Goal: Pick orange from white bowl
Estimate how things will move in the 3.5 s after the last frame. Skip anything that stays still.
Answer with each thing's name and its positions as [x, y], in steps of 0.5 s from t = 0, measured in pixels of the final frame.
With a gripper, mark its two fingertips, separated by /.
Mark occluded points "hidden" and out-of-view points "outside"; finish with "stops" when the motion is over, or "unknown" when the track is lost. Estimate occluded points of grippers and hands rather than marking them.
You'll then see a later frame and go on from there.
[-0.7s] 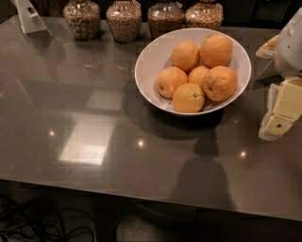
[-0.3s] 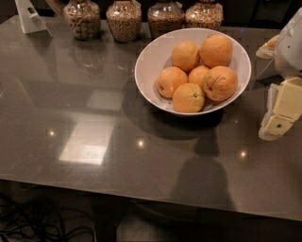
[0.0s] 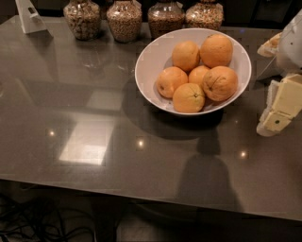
robot gripper: [263, 132]/[260, 51] [249, 117]/[256, 46] [235, 108]/[248, 46] [219, 102]/[238, 48] [212, 98]/[228, 57] [212, 100]/[226, 64] [212, 99]/[224, 66] [211, 98]/[223, 66]

